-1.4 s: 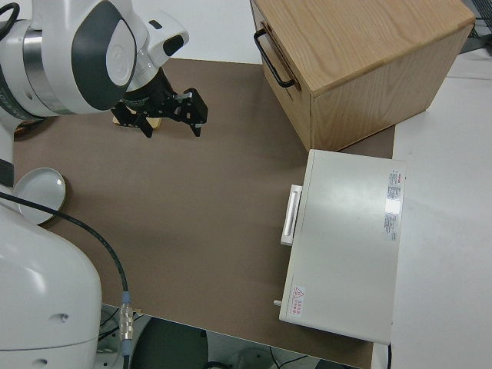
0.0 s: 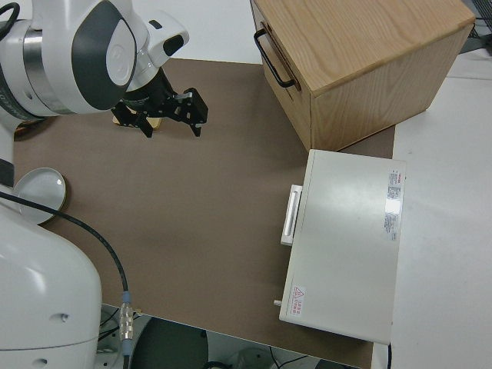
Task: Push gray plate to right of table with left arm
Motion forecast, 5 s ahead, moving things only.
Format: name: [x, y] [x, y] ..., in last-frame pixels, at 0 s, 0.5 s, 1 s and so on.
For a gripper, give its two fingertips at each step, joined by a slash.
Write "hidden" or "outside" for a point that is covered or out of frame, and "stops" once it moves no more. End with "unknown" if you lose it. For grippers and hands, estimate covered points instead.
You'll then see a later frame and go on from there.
gray plate: [39, 196] [39, 196] [39, 196] [39, 196] [40, 196] [40, 195] [44, 194] [66, 193] [96, 199] [121, 204] [141, 208]
left gripper: outside outside outside [3, 199]/[25, 196] [6, 198]/[24, 195] [11, 196]/[22, 194] [19, 194]/[23, 193] [41, 197]/[45, 196] [70, 206]/[74, 205] [94, 214]/[98, 213] [113, 220]/[119, 218]

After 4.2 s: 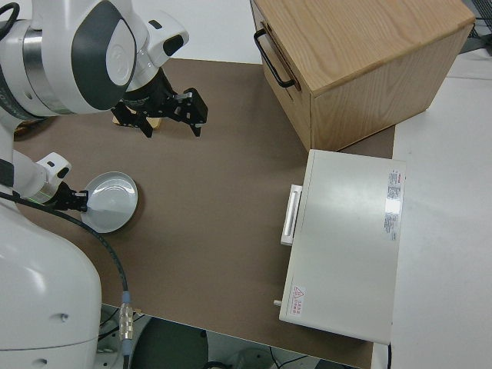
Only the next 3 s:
gray plate: [109, 202] [129, 206] [149, 210] [162, 212] stops
left gripper: [82, 211]/[86, 210] [101, 216]/[107, 215] [120, 222]/[127, 220] [125, 223]/[137, 220] [102, 213]/[127, 208] [65, 194]/[95, 189] [0, 160]/[19, 155]

